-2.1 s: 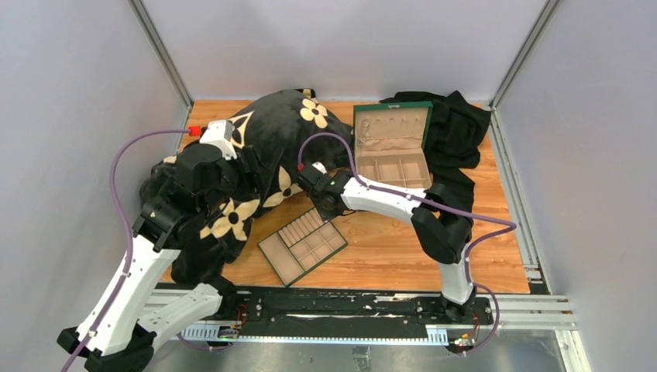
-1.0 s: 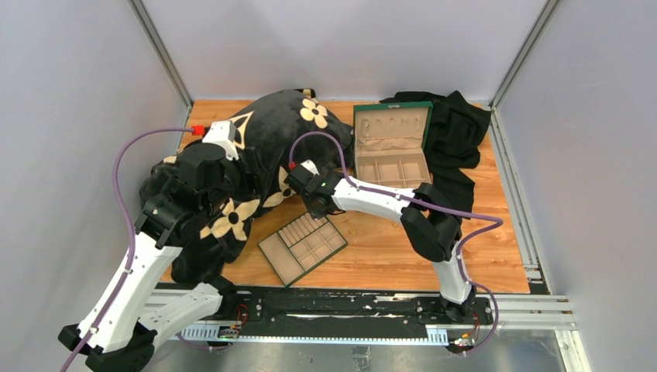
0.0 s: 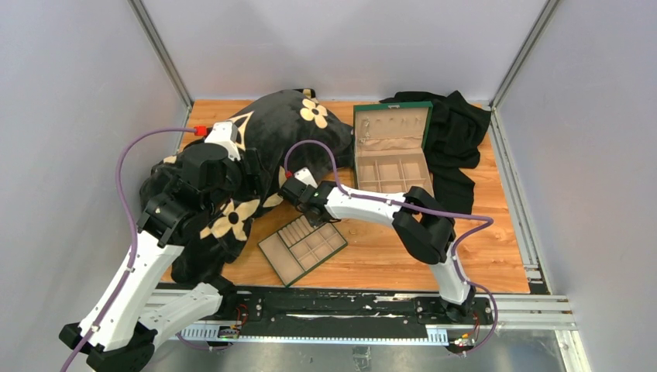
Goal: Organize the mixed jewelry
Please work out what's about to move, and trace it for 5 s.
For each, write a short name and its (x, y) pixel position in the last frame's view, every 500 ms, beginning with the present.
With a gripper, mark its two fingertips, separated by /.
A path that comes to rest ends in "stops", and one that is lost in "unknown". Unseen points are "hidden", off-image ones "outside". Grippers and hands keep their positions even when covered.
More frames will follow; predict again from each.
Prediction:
robot's left gripper: (241, 175)/(267, 173) (242, 175)/(268, 174) (242, 176)/(268, 174) (242, 176)/(268, 175) (242, 176)/(268, 175) (246, 177)/(272, 176) (280, 185)/(303, 191) (290, 190)/(313, 197) stops
robot's right gripper: (321, 219)/(321, 219) (318, 219)/(323, 216) (317, 214)/(320, 213) (320, 214)/(320, 214) (320, 215)/(320, 215) (326, 207)/(328, 206) (397, 221)/(402, 221) (397, 231)/(401, 230) (392, 220)/(396, 219) stops

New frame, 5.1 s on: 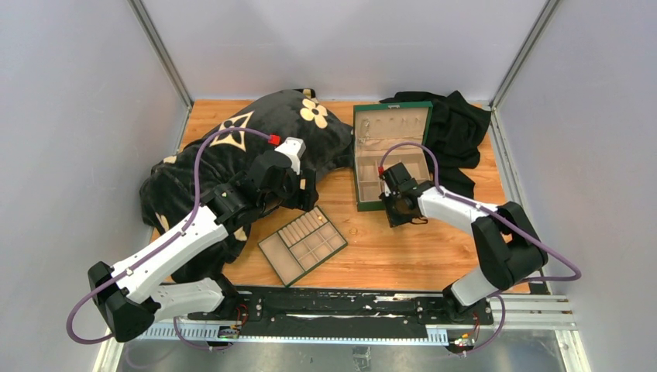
robot's left gripper: (293, 189)/(317, 195) (294, 189)/(318, 195) (294, 190)/(318, 197) (288, 190)/(318, 197) (317, 200)/(334, 221) (337, 208)/(340, 239) (344, 205)/(346, 232) (345, 204)/(347, 222) (345, 205)/(345, 216) (345, 210)/(345, 213) (343, 211)/(343, 211)
robot's right gripper: (391, 224)/(394, 223) (388, 229)/(391, 228) (388, 229)/(389, 229) (375, 226)/(375, 226) (347, 210)/(347, 210) (347, 209)/(347, 209) (348, 210)/(348, 210) (345, 211)/(345, 211) stops

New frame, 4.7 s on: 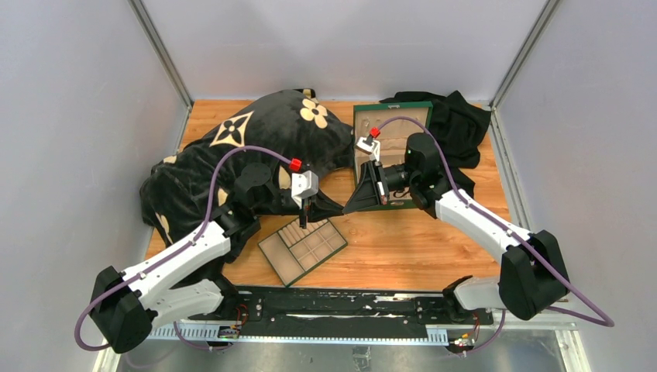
robot's left gripper: (345, 211)/(345, 211) (341, 212)/(341, 212) (341, 211)/(341, 211) (338, 220)/(338, 220) (338, 221)/(338, 221) (338, 220)/(338, 220) (337, 212)/(338, 226) (279, 171)/(301, 185) (252, 165)/(280, 171) stops
robot's right gripper: (344, 211)/(344, 211) (343, 205)/(342, 204) (351, 205)/(354, 200) (342, 214)/(347, 205) (339, 217)/(342, 213) (340, 217)/(340, 217) (343, 213)/(343, 213) (335, 217)/(335, 217) (317, 223)/(317, 223) (311, 220)/(311, 220) (308, 221)/(308, 221)

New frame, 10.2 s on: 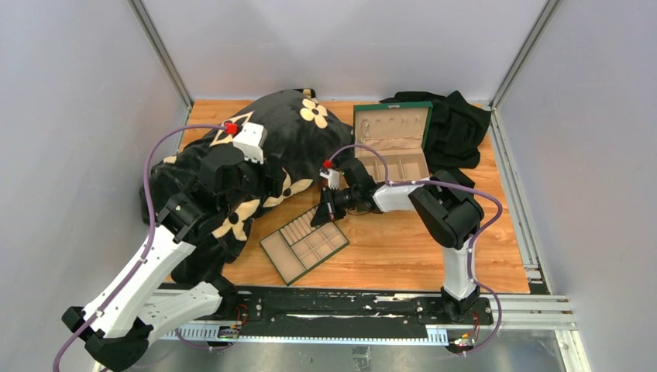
robot's right gripper: (312, 224)/(312, 224) (314, 222)/(314, 222) (317, 220)/(319, 220) (321, 216)/(324, 215) (320, 212)/(320, 212) (320, 217)/(320, 217) stops

